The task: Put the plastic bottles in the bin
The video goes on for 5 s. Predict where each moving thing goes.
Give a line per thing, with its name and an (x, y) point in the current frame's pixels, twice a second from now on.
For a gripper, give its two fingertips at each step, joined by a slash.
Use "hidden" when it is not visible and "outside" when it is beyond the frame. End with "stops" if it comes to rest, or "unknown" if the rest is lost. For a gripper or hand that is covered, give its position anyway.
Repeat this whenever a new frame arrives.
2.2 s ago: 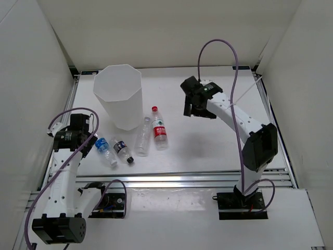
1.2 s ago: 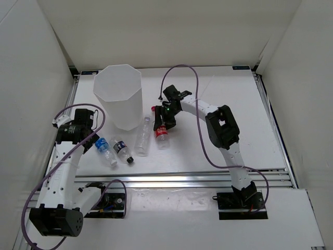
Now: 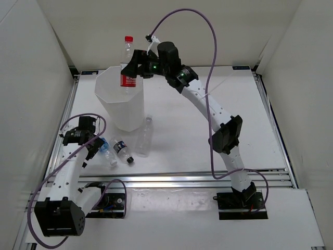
red-label bottle with red cap: (128, 66) (120, 91) (116, 107) (116, 108) (113, 106) stops
clear unlabelled bottle: (145, 137) (145, 136) (143, 135) (142, 136) (139, 149) (148, 151) (156, 147) (151, 124) (147, 116) stops
dark-label bottle with black cap: (122, 149) (122, 149) (122, 149) (121, 150) (111, 167) (108, 178) stops
blue-label bottle: (105, 151) (105, 151) (105, 151) (105, 151) hidden (63, 154) (63, 153) stops
robot's left gripper: (85, 164)/(97, 149) (85, 162)/(96, 146) (86, 165)/(97, 149) (88, 164)/(99, 149) (89, 166)/(100, 150) (92, 170)/(101, 154) (92, 171)/(101, 154) (92, 171)/(101, 154) (92, 170)/(102, 154) (94, 171)/(104, 156) (95, 172)/(106, 157)
robot's right gripper: (122, 72)/(134, 72) (172, 59)/(185, 65) (158, 126)/(169, 135) (143, 121)/(151, 132) (156, 131)/(156, 131) (141, 135)/(155, 139) (142, 149)/(157, 143) (154, 125)/(170, 126) (153, 106)/(165, 117) (148, 112)/(158, 122) (144, 109)/(153, 118)

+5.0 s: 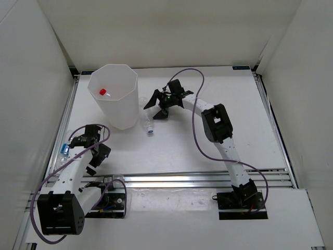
clear unlabelled bottle: (146, 116) (147, 116) (157, 116) (146, 67) (127, 74) (115, 78) hidden hidden hidden hidden hidden
dark-label bottle with black cap: (108, 181) (108, 181) (108, 181) (108, 181) (108, 181) (108, 181) (108, 181) (108, 181) (109, 181) (108, 171) (101, 141)
robot's left gripper: (95, 172)/(106, 157) (95, 172)/(106, 157) (94, 171)/(105, 155) (97, 162)/(106, 145) (107, 162)/(116, 144) (111, 165)/(118, 146) (112, 182)/(118, 165) (112, 189)/(119, 174) (117, 191)/(122, 181) (115, 182)/(120, 171) (113, 155)/(117, 141)
robot's right gripper: (144, 109)/(153, 118) (144, 116)/(147, 120) (155, 119)/(159, 123) (145, 59)/(149, 62) (123, 62)/(128, 63) (118, 63)/(133, 60) (137, 61)/(154, 57) (143, 74)/(161, 72) (157, 72)/(174, 71) (157, 75)/(174, 74) (157, 77)/(174, 76)

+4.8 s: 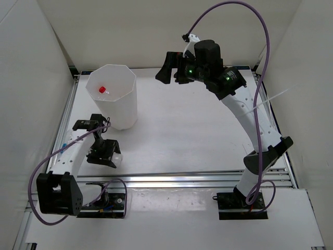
dark-label bottle with black cap: (107, 157) (95, 120) (94, 93) (111, 89) (123, 95) stops
robot's left gripper: (115, 167)/(119, 154) (108, 137)/(111, 122) (97, 96)/(102, 80) (106, 83)/(116, 65) (69, 105)/(86, 90) (55, 135)/(73, 128) (57, 148)/(75, 145) (61, 149)/(79, 147) (61, 150)/(78, 148) (64, 149)/(76, 147) (68, 151)/(80, 146)
robot's right gripper: (157, 76)/(174, 75) (157, 77)/(174, 76) (157, 78)/(174, 78) (165, 82)/(183, 82) (168, 83)/(185, 83) (169, 106)/(185, 108) (181, 105)/(196, 107) (184, 108)/(199, 111) (183, 112)/(198, 115) (186, 110)/(201, 114) (187, 108)/(202, 112)

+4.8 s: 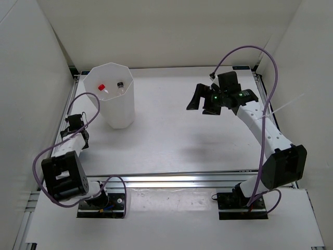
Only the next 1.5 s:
blue-label bottle: hidden (57, 87) (75, 64) (102, 72)
robot's left gripper: (67, 151)/(79, 149) (62, 130)/(74, 123) (63, 59)/(74, 49) (87, 66)/(103, 54)

